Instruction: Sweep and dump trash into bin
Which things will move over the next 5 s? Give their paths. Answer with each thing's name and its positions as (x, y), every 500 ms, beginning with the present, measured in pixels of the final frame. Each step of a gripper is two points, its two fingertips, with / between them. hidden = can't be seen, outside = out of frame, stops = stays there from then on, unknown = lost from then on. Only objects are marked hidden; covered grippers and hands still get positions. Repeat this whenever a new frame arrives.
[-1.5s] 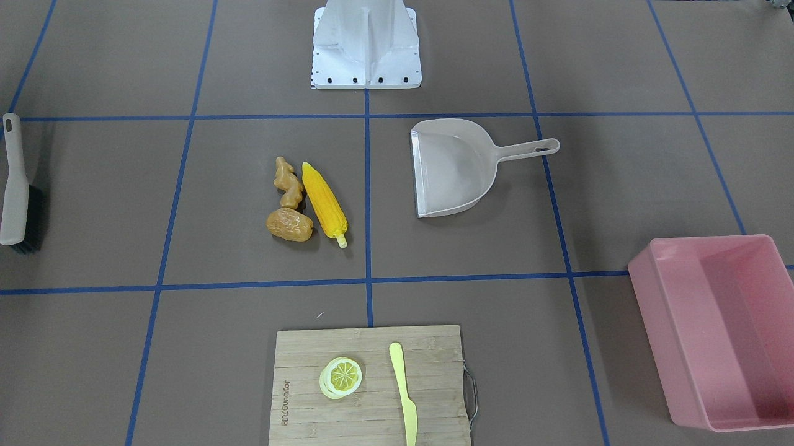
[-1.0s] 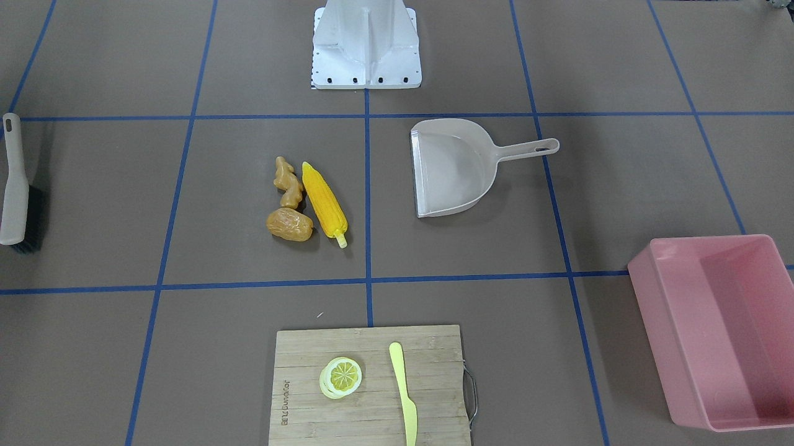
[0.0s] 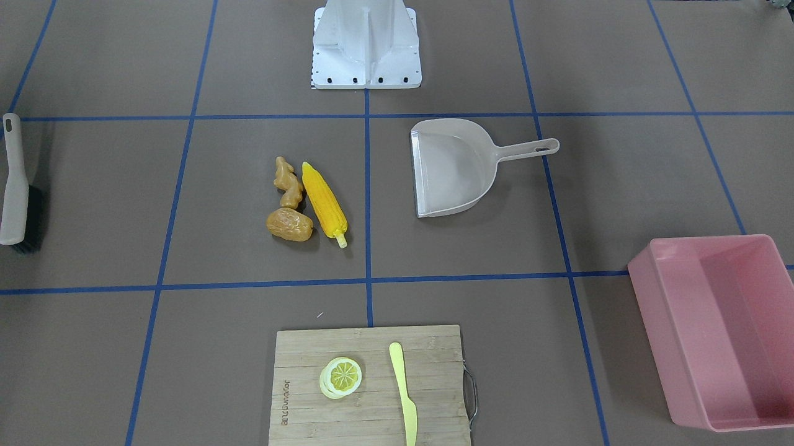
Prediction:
robot's left gripper: outside outside outside outside outside outside outside outside/(771, 140) (752, 177)/(697, 148) (692, 182)/(645, 147) (658, 185)/(621, 142)
robot's right gripper: outside outside outside outside outside (8, 131)/outside (30, 140)/outside (39, 135)/outside (36, 133)/outside (34, 135)/outside (32, 137)/(8, 138)

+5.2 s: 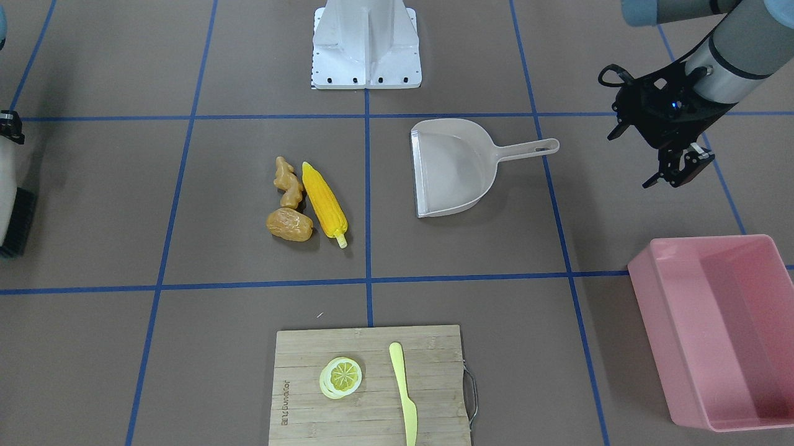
white hand brush with dark bristles: (10, 199) (13, 203) (21, 206) (90, 209) (156, 210) (206, 201) (227, 199) (237, 199) (242, 198) (243, 199) (251, 200)
robot's left gripper: (643, 186)/(611, 142) (580, 180)/(562, 137) (537, 169)/(529, 130) (541, 167)/(533, 129) (543, 183)/(533, 147) (539, 189)/(530, 153) (536, 189)/(528, 154) (535, 190)/(527, 155) (530, 181)/(523, 146) (529, 169)/(523, 132) (539, 169)/(531, 133)
robot's right gripper: (32, 138)/(10, 138) (31, 138)/(18, 139) (41, 139)/(28, 141) (96, 142)/(84, 146) (155, 145)/(144, 151) (201, 138)/(190, 144) (222, 136)/(211, 140) (239, 136)/(228, 141) (241, 135)/(230, 140) (241, 135)/(230, 140) (245, 141)/(234, 145)

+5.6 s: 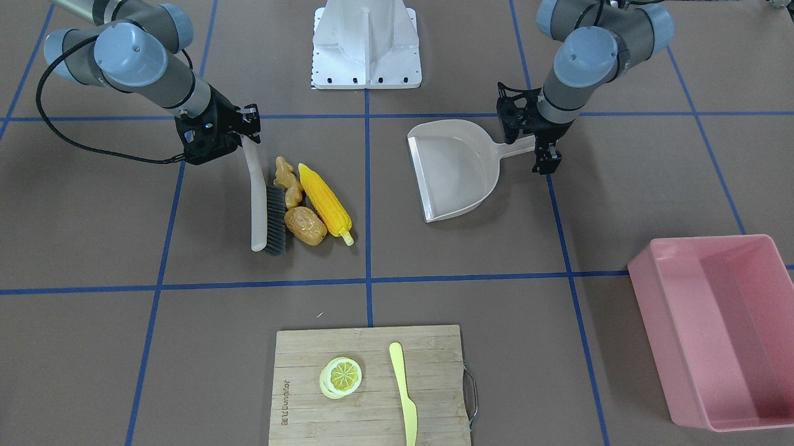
white hand brush with dark bristles: (263, 202) (287, 193) (311, 184) (333, 176) (348, 172) (364, 168) (373, 170) (377, 178) (385, 173) (400, 170) (410, 169)
yellow corn cob: (325, 203) (345, 194) (365, 185) (383, 177) (395, 173) (407, 168) (412, 166) (412, 166) (413, 164) (421, 157) (428, 151)
brown potato: (305, 225) (326, 220) (347, 215) (366, 211) (379, 210) (392, 208) (402, 208) (408, 210) (414, 211) (427, 207) (438, 203)
ginger root: (288, 182) (306, 177) (324, 172) (341, 167) (355, 162) (368, 156) (375, 154) (375, 154) (368, 159) stops
robot's left gripper: (537, 172)/(529, 137) (529, 174)/(522, 142) (526, 171)/(522, 150) stops
robot's right gripper: (262, 138)/(251, 143) (282, 132)/(271, 136) (305, 126)/(294, 130) (338, 115)/(327, 119) (364, 109)/(353, 112) (374, 106)/(363, 109) (375, 108)/(363, 112) (366, 121)/(355, 125) (368, 121)/(358, 126) (380, 117)/(369, 123) (398, 115)/(388, 121)

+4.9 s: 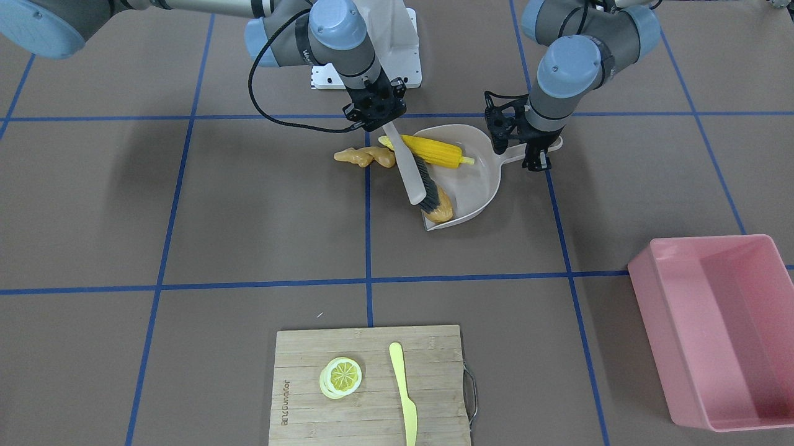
white hand brush with dark bristles: (413, 167) (395, 174) (378, 181) (339, 180) (305, 178) (297, 183) (288, 189) (275, 198) (291, 176) (316, 144) (324, 126)
white dustpan: (464, 172) (464, 172) (464, 172) (464, 172) (463, 172) (461, 171) (458, 169) (454, 164) stops
yellow corn cob: (428, 151) (429, 150) (429, 148) (429, 147) (428, 147) (427, 145) (425, 142) (423, 138) stops
brown potato: (438, 203) (440, 202) (442, 200) (443, 199) (442, 199) (439, 197) (436, 194) (432, 189) stops
robot's right gripper: (395, 116)/(385, 121) (406, 112)/(395, 117) (392, 119)/(380, 124) (338, 113)/(326, 116) (328, 104)/(317, 103) (326, 104)/(315, 102) (306, 124)/(294, 125) (278, 122)/(265, 124) (288, 117)/(277, 124) (282, 61)/(274, 71) (271, 36)/(265, 45)

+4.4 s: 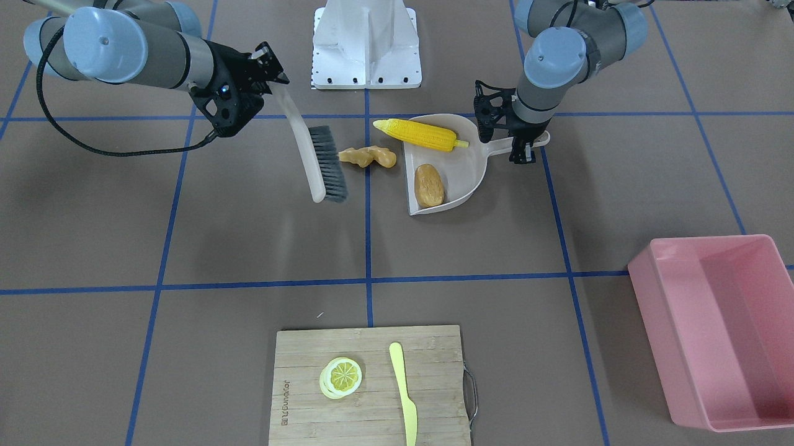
white hand brush with dark bristles: (314, 149) (322, 131) (329, 113) (334, 103) (332, 113) (343, 120) (349, 128) (350, 134) (351, 141) (339, 137) (325, 130)
ginger root: (365, 157) (365, 157) (365, 157) (365, 157) (366, 158) (374, 164) (378, 169) (381, 172) stops
robot's right gripper: (290, 79)/(281, 88) (266, 37)/(260, 47) (286, 36)/(280, 45) (299, 45)/(292, 54) (295, 55)/(287, 64) (304, 61)/(297, 70) (324, 68)/(317, 76) (342, 74)/(333, 83) (327, 77)/(318, 85) (295, 78)/(286, 86) (296, 66)/(287, 74)

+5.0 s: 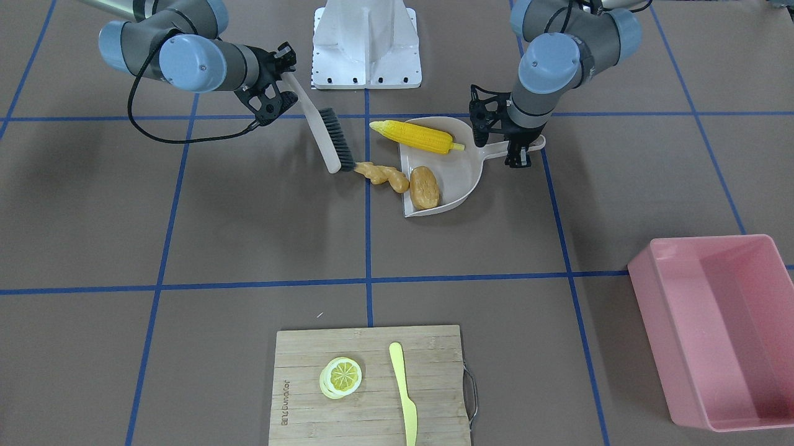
white hand brush with dark bristles: (324, 129) (337, 130) (349, 131) (362, 132) (374, 135) (387, 138) (399, 139) (405, 139) (385, 145) (365, 151) (327, 175)
brown potato: (424, 188) (424, 188) (424, 188) (425, 188) (427, 188) (433, 188) (444, 187) stops
ginger root: (383, 176) (386, 175) (389, 173) (392, 174) (397, 181) (405, 187) (415, 189) stops
robot's right gripper: (297, 65)/(288, 73) (302, 60)/(294, 68) (319, 59)/(310, 66) (335, 68)/(325, 76) (341, 70)/(332, 77) (357, 71)/(348, 78) (369, 71)/(359, 79) (379, 65)/(369, 73) (380, 63)/(370, 70) (361, 69)/(349, 76) (320, 90)/(308, 95)

